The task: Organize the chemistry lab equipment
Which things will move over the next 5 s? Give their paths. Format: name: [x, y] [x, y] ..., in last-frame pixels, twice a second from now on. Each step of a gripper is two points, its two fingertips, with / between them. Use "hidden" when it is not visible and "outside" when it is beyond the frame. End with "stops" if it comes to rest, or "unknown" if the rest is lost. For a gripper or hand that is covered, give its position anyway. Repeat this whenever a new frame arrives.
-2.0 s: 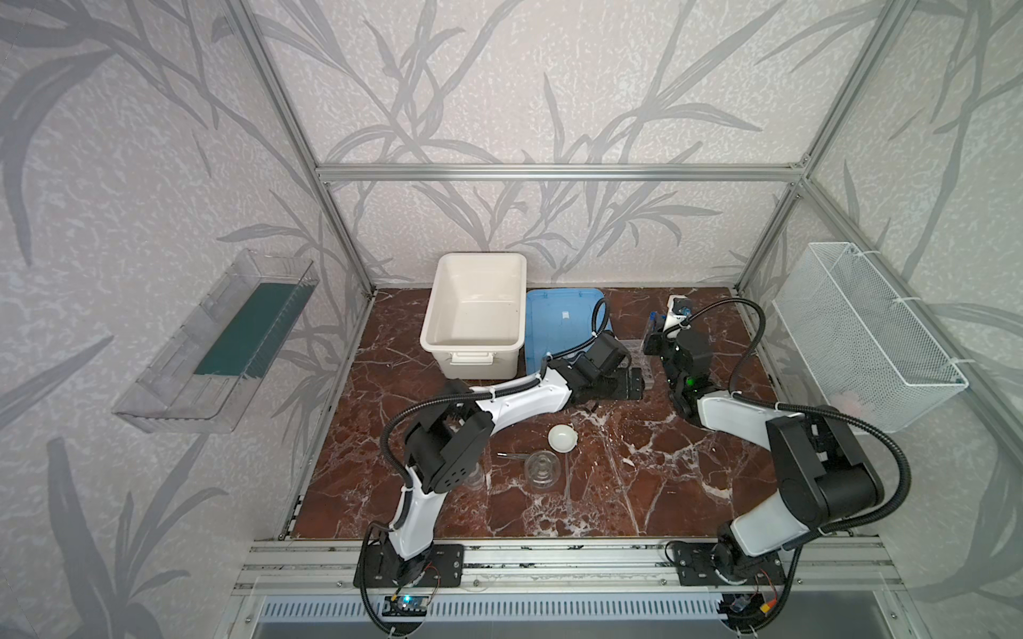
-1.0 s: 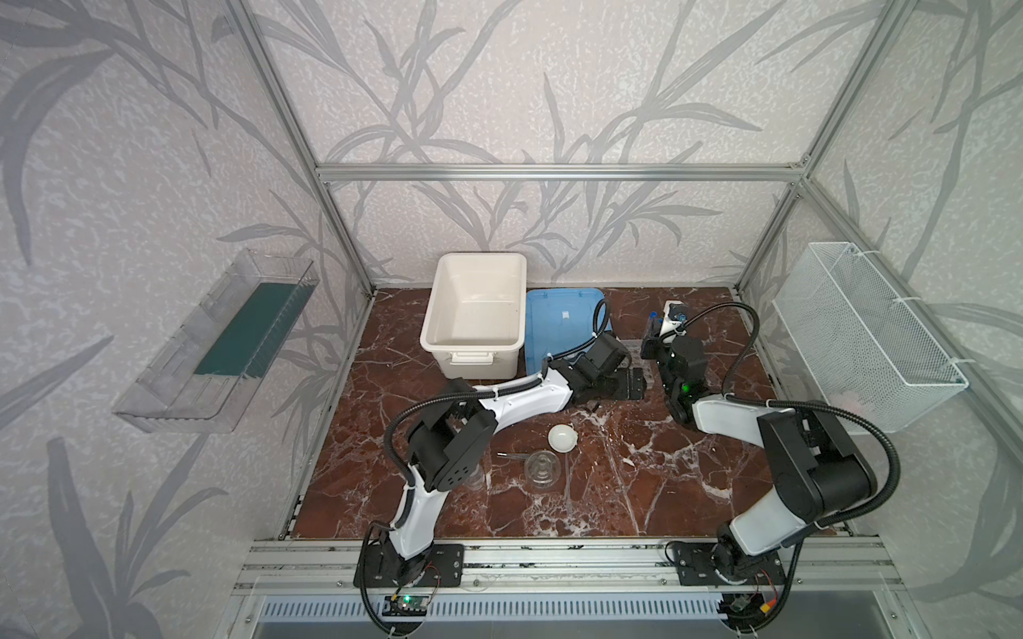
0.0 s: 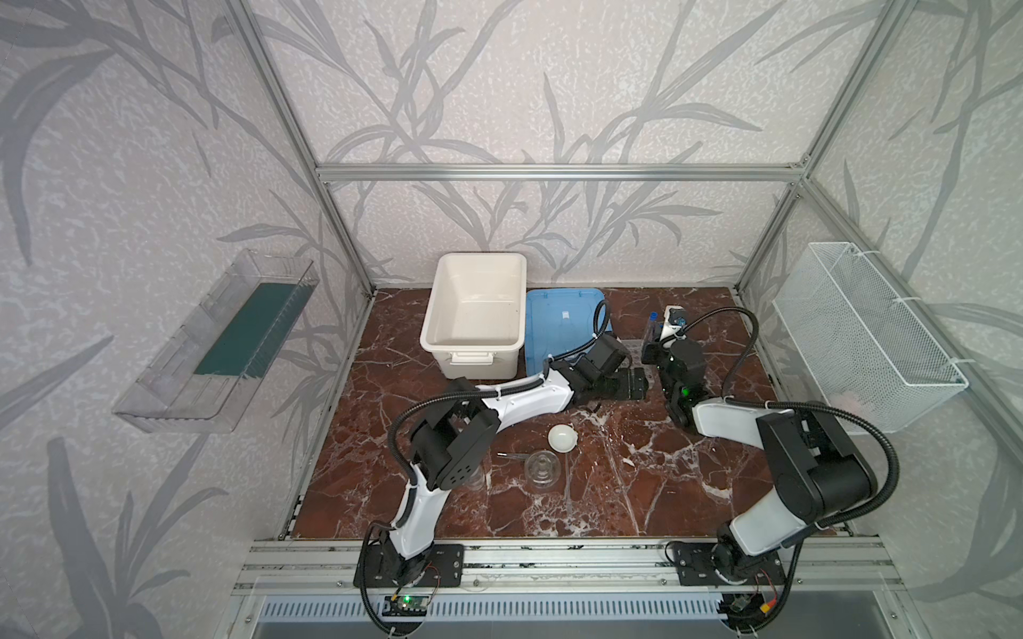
white plastic bin: [475, 315] [475, 315] [475, 315] [475, 315] [475, 315] [475, 315] [475, 315] [475, 315] [473, 322] [466, 341] [456, 348]
robot's left gripper: [611, 387]/[648, 385] [609, 390]/[645, 388] [599, 384]/[636, 383] [541, 344]/[586, 347] [442, 323]/[482, 315] [412, 316]/[448, 309] [418, 322]/[443, 317] [426, 309]/[436, 307] [421, 330]/[426, 328] [419, 363]/[422, 360] [429, 379]/[431, 375]
robot's right gripper: [657, 325]/[664, 325] [650, 329]/[667, 330] [651, 326]/[692, 334] [647, 333]/[687, 334] [595, 359]/[632, 351] [576, 370]/[612, 362] [574, 367]/[609, 357] [573, 364]/[608, 354] [572, 366]/[607, 356] [551, 382]/[584, 371] [518, 394]/[548, 385]

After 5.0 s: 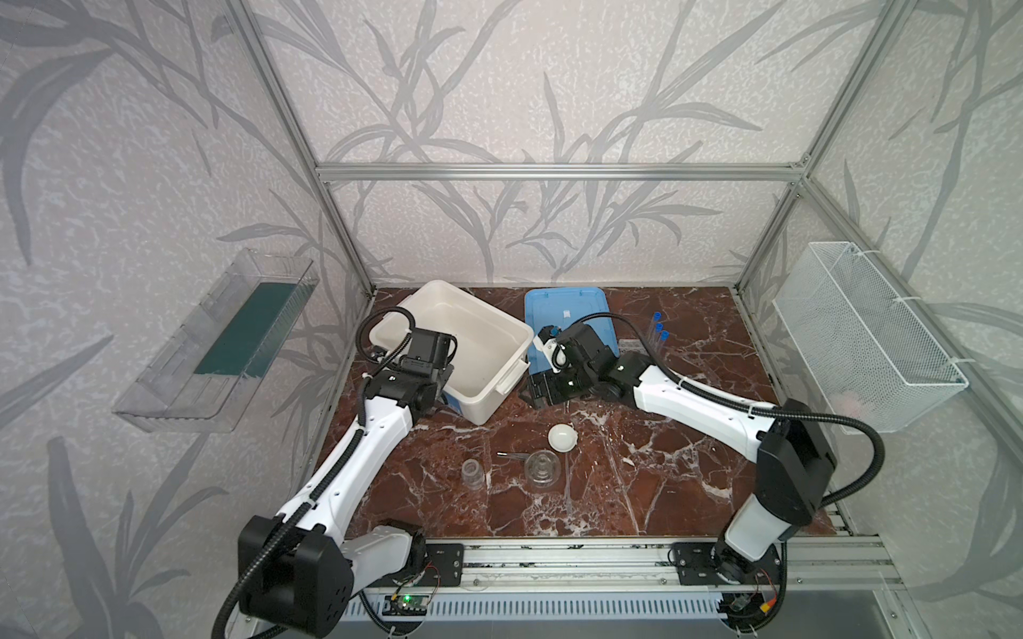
robot's left gripper: [429, 379]/[431, 375] [439, 388]/[442, 380] [473, 391]/[481, 377] [499, 387]/[507, 373] [498, 384]/[516, 356] [486, 394]/[523, 373] [451, 450]/[498, 439] [451, 475]/[486, 469] [458, 478]/[483, 474] [462, 478]/[482, 474] [459, 447]/[480, 442]
robot's right gripper: [518, 394]/[548, 385] [511, 364]/[538, 358] [510, 344]/[534, 340] [505, 330]/[530, 325] [506, 320]/[541, 312] [552, 338]/[590, 325] [574, 425]/[605, 403] [563, 452]/[591, 427] [561, 451]/[590, 427] [562, 449]/[591, 426] [558, 442]/[588, 419]

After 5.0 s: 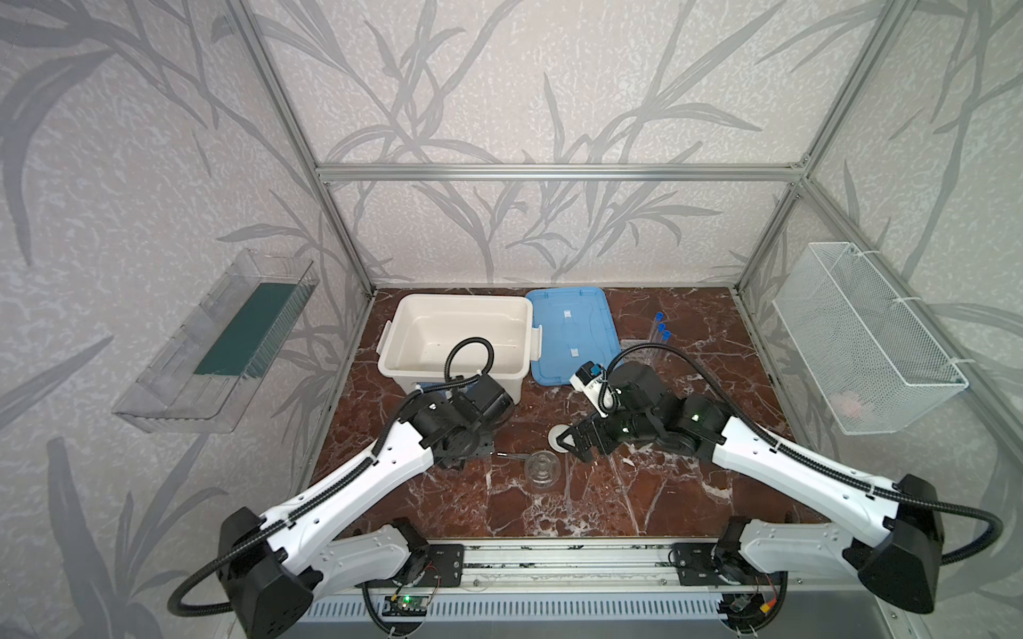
robot's left gripper: [459, 447]/[480, 442] [444, 363]/[466, 357] [428, 347]/[446, 342] [435, 374]/[454, 368] [431, 354]/[450, 347] [419, 349]/[436, 342] [424, 358]/[440, 351] [428, 366]/[443, 359] [430, 366]/[446, 359] [427, 369]/[449, 358] [416, 360]/[450, 342]
robot's right gripper: [558, 442]/[588, 419] [536, 411]/[566, 391] [513, 395]/[544, 379] [509, 395]/[541, 380] [499, 396]/[531, 378] [481, 385]/[514, 366] stops

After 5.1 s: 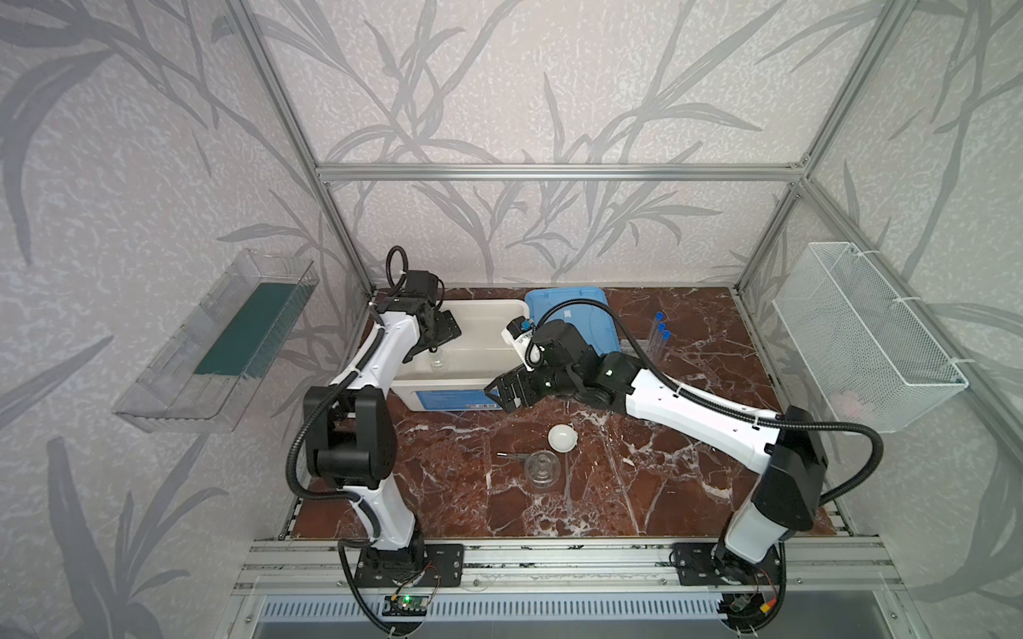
wide glass flask: [542, 468] [542, 468] [542, 468] [542, 468] [542, 468] [542, 468] [542, 468] [539, 464] hidden [456, 359] [438, 358]
robot's left gripper: [413, 352]/[449, 334] [426, 331]/[467, 316] [490, 379]/[536, 382] [511, 452]/[556, 462] [520, 465]/[563, 472] [523, 465]/[560, 471] [525, 465]/[559, 470] [520, 462]/[554, 467] [501, 410]/[538, 411] [447, 357]/[482, 350] [423, 357]/[455, 348]
robot's right gripper: [486, 391]/[520, 371] [534, 408]/[566, 380] [586, 447]/[620, 424] [600, 453]/[636, 435] [601, 454]/[636, 437] [601, 456]/[636, 439] [600, 457]/[636, 439] [597, 452]/[632, 435] [572, 422]/[605, 400] [512, 370]/[546, 351] [474, 360]/[509, 344]

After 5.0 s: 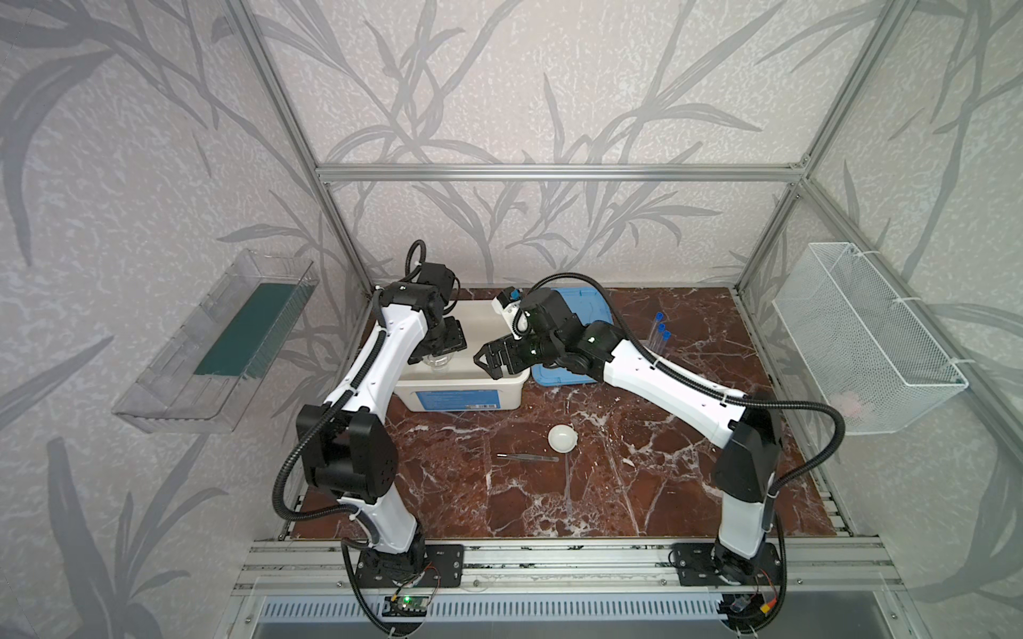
robot's left gripper: [423, 357]/[455, 348] [422, 376]/[452, 366] [423, 384]/[452, 374] [427, 390]/[454, 381] [427, 392]/[455, 383] [422, 389]/[457, 377] [417, 353]/[457, 338] [463, 335]/[506, 335] [533, 380]/[562, 412] [558, 418]/[566, 459] [567, 424]/[573, 462]
robot's right gripper: [474, 360]/[509, 344] [467, 366]/[501, 352] [463, 364]/[497, 350] [462, 367]/[496, 352] [463, 367]/[496, 350] [465, 369]/[498, 352] [481, 353]/[517, 333] [563, 375]/[600, 359] [608, 421]/[642, 409] [614, 428]/[645, 417] [622, 430]/[654, 423]

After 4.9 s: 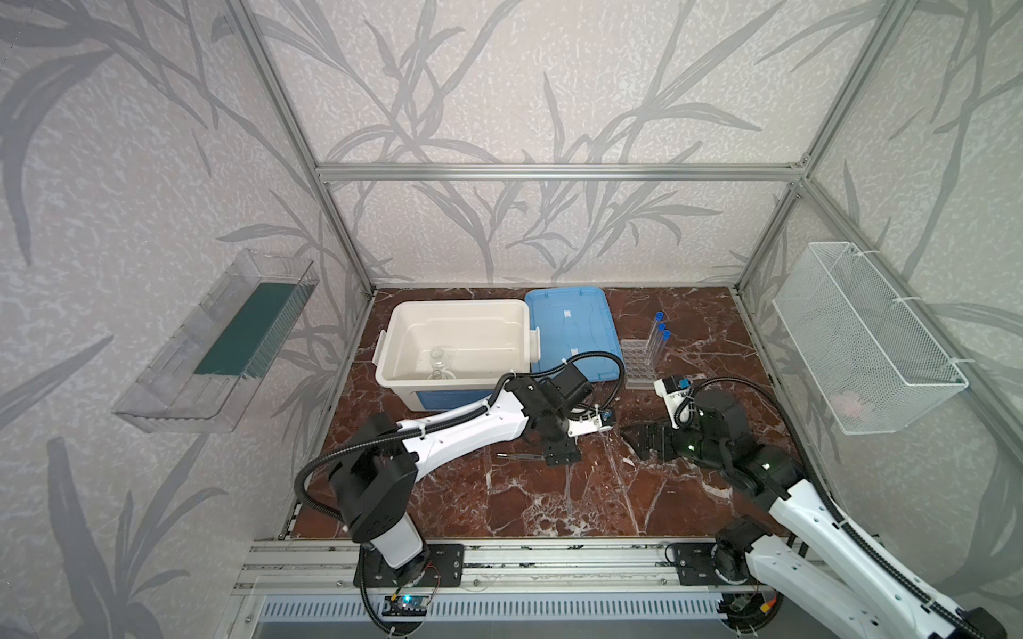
robot's left gripper: [567, 421]/[573, 460] [565, 424]/[572, 460] [562, 429]/[570, 461] [564, 431]/[571, 459] [564, 432]/[572, 456] [565, 420]/[577, 443] [565, 407]/[582, 428] [543, 367]/[568, 382] [465, 343]/[492, 344] [450, 349]/[476, 346] [448, 360]/[472, 357]
robot's right gripper: [621, 431]/[653, 423] [624, 430]/[656, 424] [623, 428]/[655, 422] [624, 428]/[655, 422] [624, 428]/[655, 422] [621, 427]/[653, 422] [617, 413]/[645, 405] [585, 377]/[611, 366] [526, 360]/[554, 346] [494, 356]/[525, 343] [483, 359]/[513, 347]

